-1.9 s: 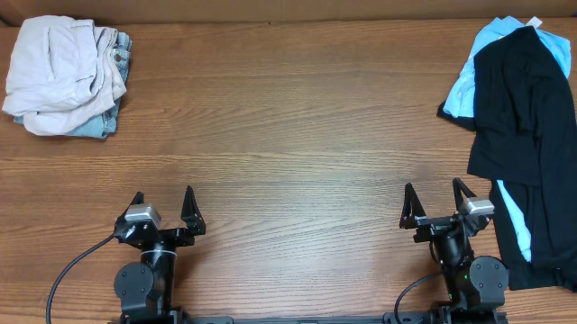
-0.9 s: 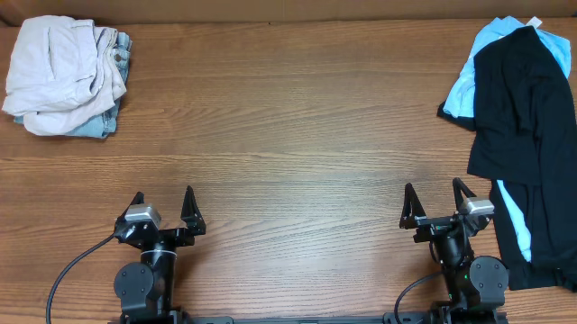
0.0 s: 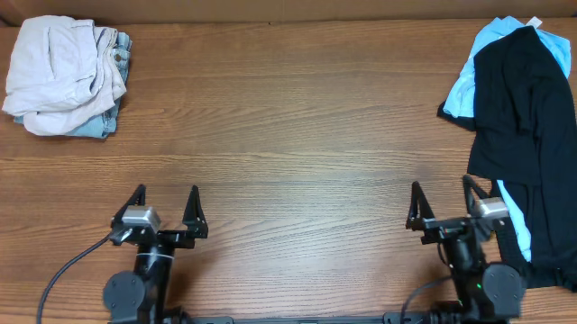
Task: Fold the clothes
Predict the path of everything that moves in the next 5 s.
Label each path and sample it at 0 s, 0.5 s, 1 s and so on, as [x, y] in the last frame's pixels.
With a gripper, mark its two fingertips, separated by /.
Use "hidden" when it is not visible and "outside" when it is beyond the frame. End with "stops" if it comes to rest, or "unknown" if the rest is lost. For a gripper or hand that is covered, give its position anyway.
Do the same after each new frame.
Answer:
black t-shirt: [532, 148] [532, 148] [532, 148] [532, 148] [532, 148] [532, 148] [515, 151] [427, 162] [334, 169] [281, 176] [255, 176]
robot's left gripper: [144, 187]/[192, 186] [133, 160]/[189, 164] [132, 117]/[185, 121] [161, 123]/[204, 123] [175, 136]/[214, 132] [176, 136]/[214, 133] [176, 136]/[214, 133] [151, 110]/[192, 106] [92, 115]/[133, 101] [109, 121]/[151, 111] [209, 128]/[250, 147]
robot's right gripper: [415, 184]/[463, 177] [444, 150]/[501, 145] [451, 67]/[503, 78] [473, 110]/[514, 131] [450, 139]/[483, 158] [459, 148]/[481, 163] [470, 162]/[470, 162] [403, 103]/[403, 103] [234, 161]/[235, 161] [263, 144]/[304, 134] [375, 88]/[413, 102]

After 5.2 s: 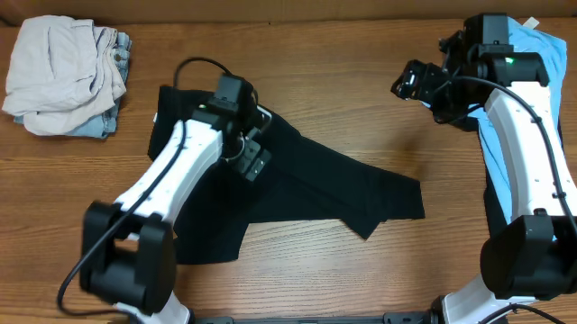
black t-shirt: [252, 175] [252, 175] [252, 175] [253, 168] [253, 162] [249, 160] [249, 160] [249, 160] [268, 147] [287, 135] [289, 134]
robot's left gripper: [221, 146]/[256, 168] [229, 164]/[250, 178] [239, 169]/[247, 174] [242, 145]/[242, 145] [240, 22]/[240, 22] [210, 29]/[211, 29] [207, 35]/[207, 35] [207, 40]/[207, 40] [207, 41]/[207, 41] [207, 4]/[207, 4] [223, 11]/[225, 11]
robot's right gripper: [394, 90]/[431, 107] [397, 91]/[436, 108] [398, 91]/[435, 108] [400, 93]/[433, 108] [394, 113]/[425, 126] [340, 185]/[368, 185] [325, 219]/[352, 213] [346, 224]/[353, 223] [365, 182]/[365, 182] [432, 61]/[432, 61] [407, 65]/[412, 66]

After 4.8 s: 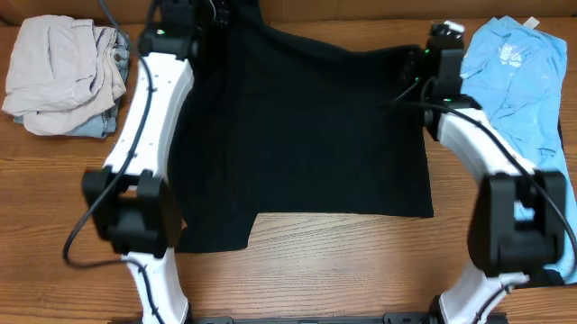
robot's left gripper: outside [199, 13]/[240, 19] outside [141, 123]/[196, 113] [178, 222]/[215, 201] [201, 256]/[222, 235] [211, 241]/[211, 241] [204, 209]/[204, 209] [195, 192]/[195, 192] [178, 180]/[178, 180] [196, 119]/[196, 119]
robot's right gripper: [417, 56]/[417, 56] [392, 57]/[428, 70] [428, 34]/[476, 48] [432, 148]/[476, 170] [416, 171]/[455, 200] [407, 183]/[443, 211] [404, 185]/[436, 210] [406, 199]/[424, 217] [419, 222]/[419, 223] [426, 223]/[426, 224] [421, 167]/[421, 167]

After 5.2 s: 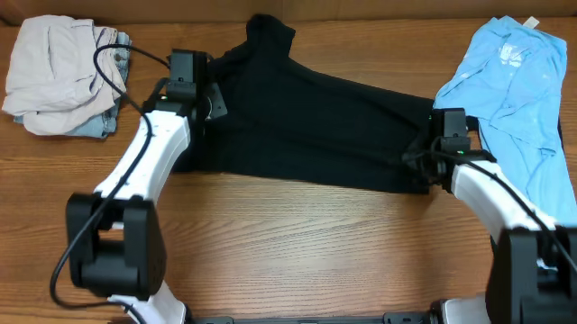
black t-shirt: [292, 121] [292, 121] [292, 121] [292, 121] [292, 121] [286, 137] [281, 156] [278, 162] stops
robot's left gripper: [205, 101]/[205, 101] [189, 91]/[228, 80] [175, 122]/[220, 116] [191, 133]/[232, 136] [197, 152]/[236, 155] [192, 194]/[233, 189] [192, 229]/[233, 220] [185, 89]/[232, 88] [200, 57]/[239, 60] [212, 65]/[240, 68] [226, 66]/[227, 66]
robot's right gripper: [415, 156]/[415, 156] [398, 148]/[422, 165] [396, 159]/[431, 180] [369, 166]/[407, 180] [366, 168]/[403, 180] [369, 183]/[408, 195] [373, 207]/[412, 222] [376, 122]/[418, 134] [379, 124]/[420, 134] [382, 125]/[423, 135] [384, 120]/[420, 129]

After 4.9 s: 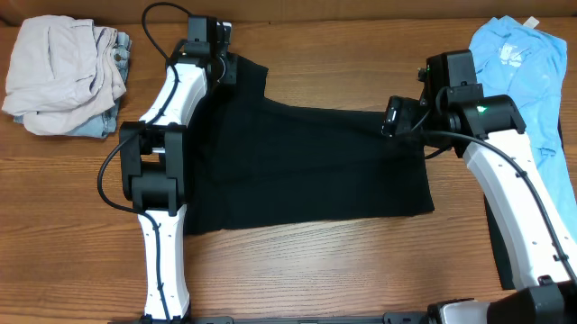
black t-shirt: [278, 162] [276, 157] [277, 159] [277, 159] [277, 159] [276, 160] [275, 161] [280, 170] [284, 178] stops
robot's left gripper: [227, 66]/[227, 66] [214, 43]/[214, 43] [211, 57]/[211, 57] [211, 57]/[211, 57] [211, 58]/[211, 58] [211, 59]/[211, 59] [199, 65]/[199, 65] [197, 98]/[197, 98] [193, 165]/[197, 166] [165, 147]/[210, 155] [151, 84]/[203, 86]
robot's right gripper: [384, 121]/[422, 130] [374, 132]/[407, 141] [374, 133]/[405, 141] [383, 127]/[414, 137] [395, 134]/[418, 144] [404, 132]/[405, 133] [417, 120]/[417, 120] [416, 124]/[417, 124] [415, 164]/[425, 169] [399, 162]/[431, 174] [414, 172]/[415, 173]

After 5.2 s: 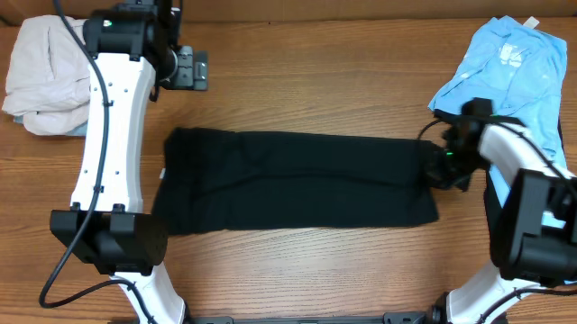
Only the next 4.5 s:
black t-shirt: [290, 181] [314, 180] [291, 180] [285, 181] stops
robot's left gripper: [145, 79]/[197, 79] [113, 74]/[165, 67] [117, 72]/[168, 65] [121, 73]/[171, 65] [152, 129]/[197, 122] [156, 133]/[200, 126] [156, 131]/[200, 125] [156, 134]/[200, 128] [190, 164]/[227, 163] [206, 170]/[240, 175]
robot's right gripper: [422, 182]/[422, 183] [441, 153]/[442, 153] [349, 148]/[349, 148] [293, 161]/[318, 162] [336, 146]/[361, 149] [325, 180]/[345, 178] [318, 196]/[319, 196] [276, 217]/[298, 208] [354, 146]/[386, 151] [366, 142]/[399, 148]

